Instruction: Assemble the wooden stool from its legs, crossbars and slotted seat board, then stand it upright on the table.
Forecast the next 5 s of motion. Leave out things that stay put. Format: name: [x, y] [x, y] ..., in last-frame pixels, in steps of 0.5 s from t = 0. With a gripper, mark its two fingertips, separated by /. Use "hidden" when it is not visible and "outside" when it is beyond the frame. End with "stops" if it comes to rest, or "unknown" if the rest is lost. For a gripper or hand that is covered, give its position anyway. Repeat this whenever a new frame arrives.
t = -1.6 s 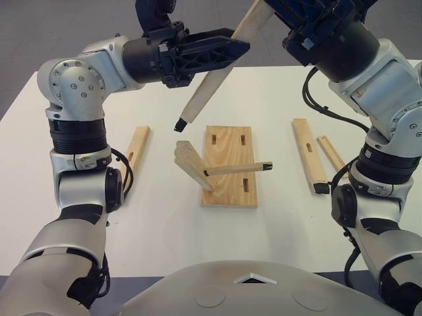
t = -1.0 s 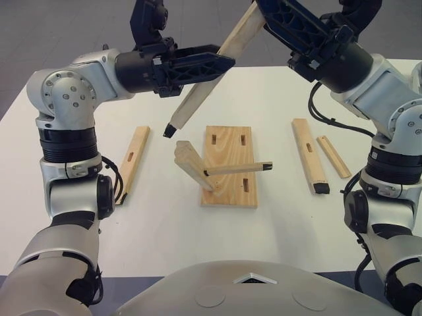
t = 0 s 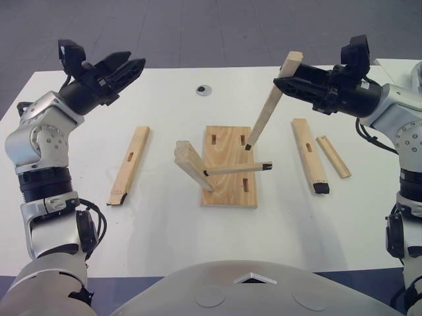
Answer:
slotted wooden seat board: [229, 167] [229, 167] [229, 167] [228, 167] [228, 168] [228, 168] [228, 168] [228, 168] [226, 169] [220, 174] [213, 177]
wooden stool leg: [193, 165] [193, 165] [193, 165] [192, 165] [192, 165] [192, 165] [192, 165] [192, 165] [187, 166] [182, 175] [173, 183]
wooden stool leg: [274, 99] [284, 123] [290, 143] [291, 155] [293, 160] [295, 160] [294, 160] [291, 159] [284, 163] [281, 173] [272, 169]
black-tipped wooden crossbar: [238, 169] [238, 169] [237, 169] [236, 170] [236, 170] [236, 170] [236, 170] [236, 170] [232, 171] [228, 178] [220, 182]
left gripper: [145, 60]/[131, 53] [125, 70]/[110, 62] [111, 76]/[95, 68] [110, 76]/[95, 68] [117, 75]/[100, 66] [121, 80]/[104, 71] [120, 89]/[104, 81] [119, 91]/[103, 83] [124, 93]/[108, 86] [129, 97]/[113, 90] [132, 110]/[115, 105]
right gripper: [274, 81]/[281, 66] [286, 112]/[290, 94] [294, 139]/[296, 119] [297, 155]/[298, 134] [302, 160]/[302, 139] [306, 160]/[305, 139] [304, 160]/[303, 139] [301, 159]/[299, 138] [289, 165]/[288, 144] [288, 179]/[286, 155] [278, 173]/[272, 150]

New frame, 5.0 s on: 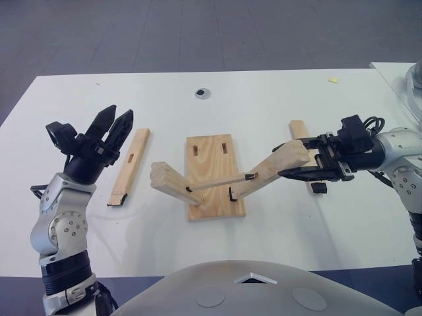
slotted wooden seat board: [213, 177] [205, 173] [197, 169] [197, 162] [198, 156] [199, 154] [202, 142] stops
wooden stool leg: [173, 183] [162, 176] [151, 170] [150, 158] [151, 147] [152, 144] [157, 126] [159, 124] [162, 131] stops
wooden stool leg: [272, 169] [257, 166] [243, 163] [239, 155] [237, 148] [236, 146] [235, 135] [238, 131] stops
black-tipped wooden crossbar: [220, 182] [208, 176] [196, 170] [194, 162] [194, 154] [194, 150] [196, 134] [197, 133] [201, 136] stops
left gripper: [132, 110]/[115, 105] [130, 111]/[113, 107] [129, 111]/[111, 108] [131, 112]/[113, 108] [133, 112]/[115, 109] [134, 112]/[117, 108] [135, 111]/[118, 107] [137, 112]/[119, 108] [138, 115]/[121, 112] [142, 118]/[125, 113] [142, 118]/[126, 110]
right gripper: [278, 173]/[272, 150] [261, 171]/[257, 148] [244, 170]/[242, 146] [240, 159]/[240, 137] [238, 149]/[240, 129] [236, 148]/[238, 128] [233, 138]/[239, 119] [239, 131]/[246, 114] [245, 128]/[251, 107] [243, 130]/[249, 110] [248, 142]/[253, 111]

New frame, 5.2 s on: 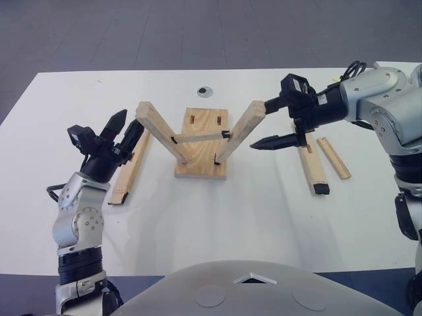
slotted wooden seat board: [204, 144] [202, 144] [203, 144] [204, 144] [205, 144] [204, 143] [206, 143] [210, 143] [217, 143] stops
wooden stool leg: [162, 132] [160, 132] [160, 132] [161, 132] [164, 132] [164, 131] [165, 131] [171, 130] [181, 129] [186, 129] [184, 131]
wooden stool leg: [241, 131] [239, 131] [240, 131] [240, 130] [243, 130] [242, 129] [244, 129] [250, 129] [259, 129] [263, 128] [262, 131]
black-tipped wooden crossbar: [200, 137] [199, 137] [200, 137] [201, 138] [204, 138] [202, 138] [204, 138] [209, 137] [219, 137] [223, 136] [222, 138]
left gripper: [142, 117]/[127, 109] outside outside [217, 124]/[207, 100] [222, 124]/[209, 99] [141, 16]/[109, 21] [72, 60]/[48, 62] [130, 53]/[87, 50] [150, 20]/[99, 19] [199, 32]/[164, 16] [248, 111]/[245, 78]
right gripper: [250, 146]/[254, 112] [260, 172]/[265, 145] [257, 171]/[262, 144] [254, 170]/[260, 143] [252, 167]/[258, 140] [265, 151]/[283, 131] [289, 112]/[326, 106] [284, 105]/[320, 98] [272, 118]/[304, 105] [262, 127]/[292, 112] [260, 124]/[290, 112]

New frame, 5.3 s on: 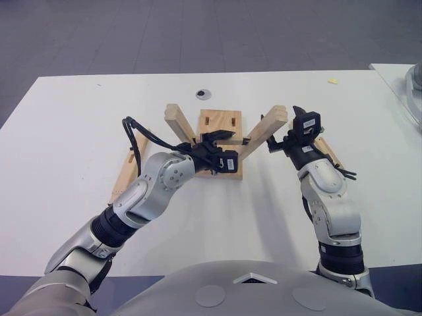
slotted wooden seat board: [219, 144] [219, 152] [221, 154] [212, 143] [214, 138] [214, 134] [216, 135] [220, 139] [214, 142] [204, 144] [206, 144]
wooden stool leg: [184, 133] [180, 138] [180, 140] [176, 128] [177, 124] [178, 118] [178, 118] [184, 125] [172, 125] [158, 123] [160, 124]
wooden stool leg: [261, 135] [260, 148] [260, 151] [249, 132] [251, 126] [251, 120] [252, 121] [257, 128] [244, 134] [226, 139] [231, 140]
black-tipped wooden crossbar: [222, 140] [218, 151] [219, 154] [210, 139] [212, 133] [213, 127] [214, 128] [220, 134] [208, 137] [193, 139] [196, 139]
left gripper: [237, 156]/[235, 133] [247, 101]/[239, 64] [241, 131]/[235, 102] [244, 31]/[208, 23] [231, 118]/[225, 94] outside [159, 111]/[134, 104] [164, 145]/[147, 132] [172, 157]/[158, 142] [173, 154]/[158, 139] [176, 153]/[162, 137]
right gripper: [262, 115]/[293, 106] [257, 119]/[288, 110] [257, 122]/[288, 112] [258, 122]/[288, 112] [262, 118]/[293, 105] [271, 108]/[305, 102] [258, 115]/[288, 103] [252, 136]/[275, 120] [234, 163]/[253, 146] [241, 145]/[260, 127] [241, 123]/[253, 105]

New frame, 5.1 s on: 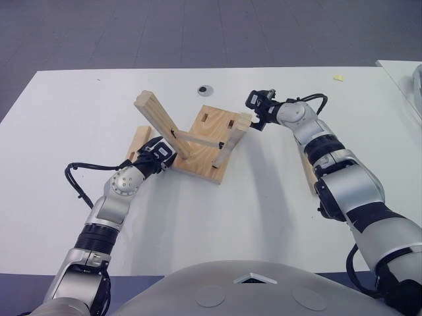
slotted wooden seat board: [207, 144] [207, 144] [209, 141] [211, 137] [212, 134] [213, 133] [215, 132] [222, 130] [222, 130] [222, 129] [230, 125]
wooden stool leg: [162, 124] [162, 124] [163, 117] [164, 110] [166, 103] [166, 102] [169, 100] [178, 95] [178, 95] [179, 94] [188, 83]
wooden stool leg: [233, 140] [233, 140] [229, 136] [226, 132] [222, 128] [222, 127] [224, 126] [231, 122] [231, 122] [230, 119] [228, 106]
black-tipped wooden crossbar: [197, 140] [197, 140] [196, 134] [195, 128] [194, 122] [195, 121] [197, 120] [204, 116] [204, 116] [204, 113] [207, 101]
left gripper: [177, 153]/[163, 137] [154, 134]/[140, 113] [160, 138]/[144, 119] [166, 143]/[148, 125] [172, 147]/[152, 130] [170, 130]/[152, 113] [171, 115]/[155, 97] [176, 109]/[160, 89] [161, 120]/[145, 106] [156, 130]/[139, 117] [158, 133]/[142, 120]
right gripper: [240, 120]/[249, 102] [258, 120]/[269, 102] [254, 117]/[267, 98] [249, 114]/[265, 95] [245, 111]/[263, 91] [247, 123]/[263, 105] [248, 132]/[262, 116] [243, 130]/[253, 113] [232, 142]/[233, 122] [214, 129]/[214, 112] [211, 107]/[218, 94]

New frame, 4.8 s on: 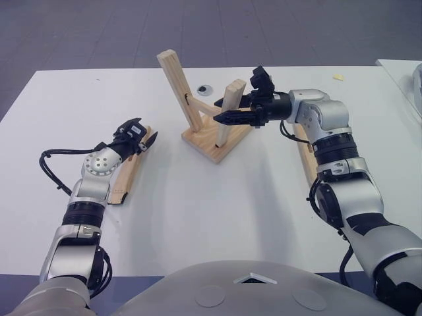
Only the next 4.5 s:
slotted wooden seat board: [224, 128] [240, 120] [228, 138] [221, 152] [228, 153] [234, 153] [230, 154] [226, 161] [228, 161] [241, 164]
wooden stool leg: [180, 90] [199, 74] [187, 86] [182, 97] [196, 96] [203, 95] [215, 88] [222, 90] [225, 90] [257, 94]
wooden stool leg: [229, 113] [227, 96] [206, 113] [184, 143] [192, 141] [198, 140] [189, 129] [172, 117] [175, 117] [199, 107]
black-tipped wooden crossbar: [204, 107] [212, 91] [196, 106] [185, 126] [197, 124] [203, 123] [204, 116] [200, 111] [204, 111] [229, 108]
left gripper: [158, 132]/[141, 118] [159, 134]/[142, 121] [159, 135]/[142, 122] [160, 136]/[143, 123] [181, 137]/[170, 120] [193, 138]/[183, 119] [196, 126]/[189, 107] [193, 89]/[184, 65] [163, 143]/[156, 123] [211, 159]/[204, 140]
right gripper: [213, 118]/[214, 103] [208, 92]/[223, 79] [187, 107]/[204, 94] [195, 114]/[208, 95] [247, 135]/[260, 119] [274, 147]/[287, 134] [271, 169]/[282, 154] [257, 177]/[266, 157] [280, 130]/[295, 113] [263, 155]/[270, 139]

